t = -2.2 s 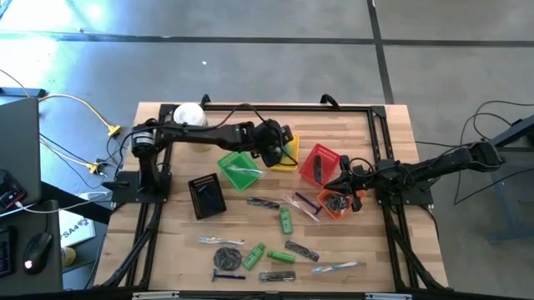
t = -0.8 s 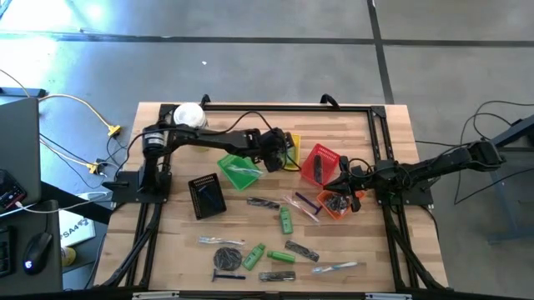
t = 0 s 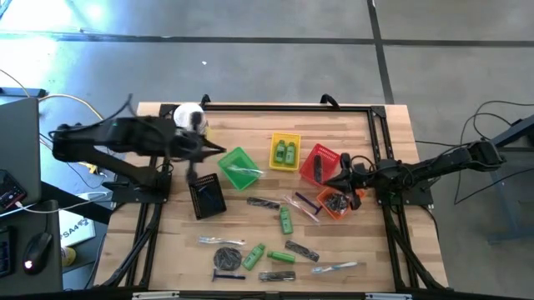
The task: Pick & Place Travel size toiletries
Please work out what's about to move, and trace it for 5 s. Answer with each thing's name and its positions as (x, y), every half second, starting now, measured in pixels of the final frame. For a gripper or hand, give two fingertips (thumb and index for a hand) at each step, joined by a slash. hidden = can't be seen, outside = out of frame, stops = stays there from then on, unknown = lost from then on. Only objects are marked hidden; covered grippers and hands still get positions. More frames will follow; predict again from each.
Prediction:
robot's left gripper: (225, 147)/(225, 148) (214, 158)/(214, 159) (211, 162)/(211, 162) (207, 168)/(207, 168) (212, 174)/(212, 174) stops
robot's right gripper: (324, 184)/(324, 184) (324, 184)/(324, 184) (324, 185)/(324, 185) (324, 185)/(324, 185) (324, 185)/(324, 185) (323, 179)/(323, 179) (319, 175)/(319, 175) (306, 199)/(306, 198) (302, 217)/(305, 207) (303, 217)/(306, 208) (303, 217)/(305, 211)

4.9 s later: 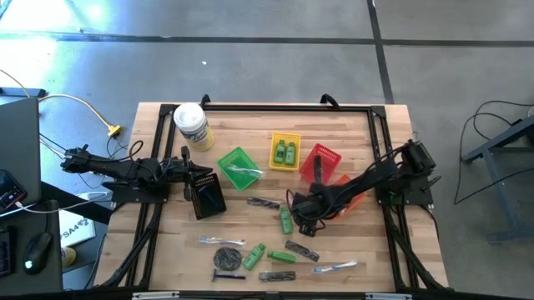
wrapped pink toothbrush: (301, 209) (301, 208) (298, 196) (326, 187) (338, 184) (338, 185) (329, 179) (306, 167) (270, 159) (252, 160) (251, 157)
robot's right gripper: (303, 217)/(305, 211) (302, 215)/(302, 213) (299, 200)/(299, 198) (325, 186)/(324, 184) (336, 182)/(335, 180) (335, 183)/(335, 182) (331, 175)/(331, 174) (308, 171)/(309, 170) (279, 163)/(279, 162) (259, 161)/(259, 160) (263, 151)/(262, 150)

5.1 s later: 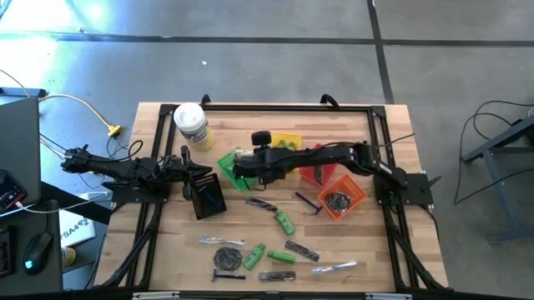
wrapped pink toothbrush: (250, 157) (245, 162) (245, 165) stops
robot's right gripper: (261, 152)/(261, 151) (256, 157)/(256, 156) (254, 162)/(254, 161) (256, 164)/(254, 158) (256, 166)/(255, 159) (261, 166)/(260, 161) (271, 166)/(270, 162) (269, 171)/(268, 163) (270, 173)/(269, 165) (268, 167)/(268, 160) (268, 165)/(268, 160)

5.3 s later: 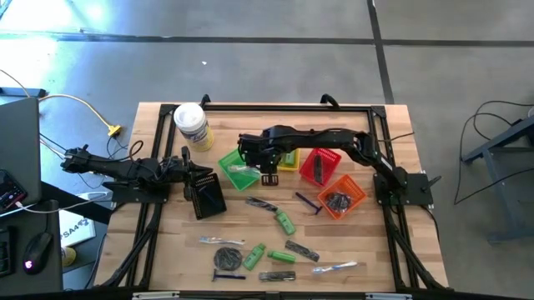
robot's right gripper: (266, 170)/(265, 167) (262, 161)/(262, 161) (270, 155)/(270, 155) (268, 171)/(268, 171) (267, 163)/(267, 163) (284, 156)/(284, 156) (331, 167)/(331, 166) (343, 175)/(343, 174) (337, 175)/(337, 175) stops

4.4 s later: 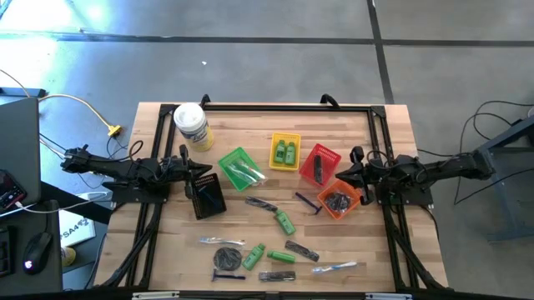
human hand: outside outside outside outside outside outside outside (531, 22)/(523, 24) (508, 35)/(497, 39) (466, 99)/(455, 102) outside

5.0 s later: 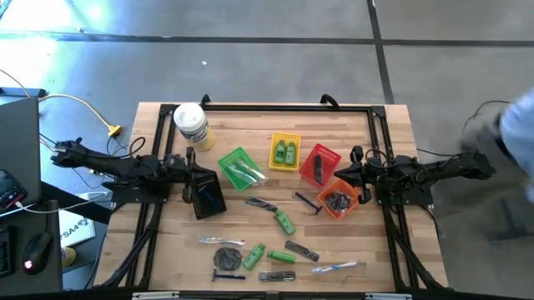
robot's left gripper: (217, 173)/(217, 173) (257, 181)/(258, 183) (277, 197)/(274, 211) (268, 202)/(264, 215) (267, 205)/(263, 218) (243, 233)/(237, 247) (233, 259)/(226, 274) (226, 259)/(220, 274) (234, 235)/(233, 250) (265, 204)/(261, 218) (272, 198)/(267, 211)

